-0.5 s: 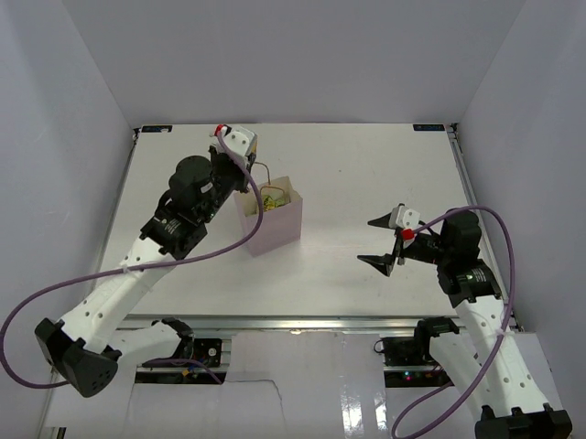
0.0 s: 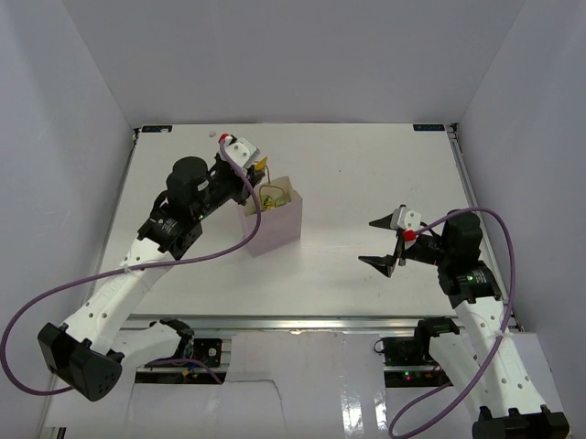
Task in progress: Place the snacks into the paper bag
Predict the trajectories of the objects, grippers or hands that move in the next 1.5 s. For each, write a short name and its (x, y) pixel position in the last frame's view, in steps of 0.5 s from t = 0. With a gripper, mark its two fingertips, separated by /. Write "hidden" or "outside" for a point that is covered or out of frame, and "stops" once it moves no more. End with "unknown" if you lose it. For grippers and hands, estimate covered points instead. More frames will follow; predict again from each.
yellow snack packet: (259, 166) (261, 178) (261, 196) (260, 208)
robot's left gripper: (257, 167)/(262, 172) (261, 174)/(266, 178) (244, 165)/(272, 185) (207, 213)/(237, 230)
robot's right gripper: (358, 255)/(368, 223) (359, 255)/(369, 223) (361, 250)/(374, 219) (384, 222)/(410, 210)

